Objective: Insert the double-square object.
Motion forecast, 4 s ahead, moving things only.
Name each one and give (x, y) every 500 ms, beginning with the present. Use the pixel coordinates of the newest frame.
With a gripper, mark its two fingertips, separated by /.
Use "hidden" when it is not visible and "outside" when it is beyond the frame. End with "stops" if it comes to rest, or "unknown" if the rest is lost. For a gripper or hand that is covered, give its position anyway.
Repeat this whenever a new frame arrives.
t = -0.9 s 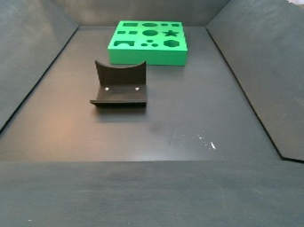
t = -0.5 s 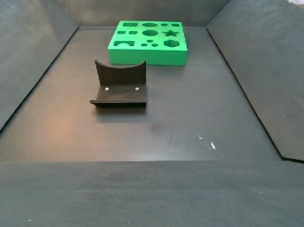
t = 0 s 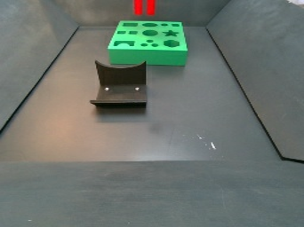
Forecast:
red double-square peg: (144, 1) (136, 7) (129, 13) (126, 15) (123, 15) (124, 16) (126, 20) (127, 28) (128, 32)
robot gripper: outside (122, 5)/(146, 6) (117, 10)/(141, 11) (113, 11)/(137, 12) (111, 11)/(135, 12) (111, 12)/(135, 13) (114, 16)/(137, 17) (116, 24)/(139, 24) (117, 29)/(139, 29)

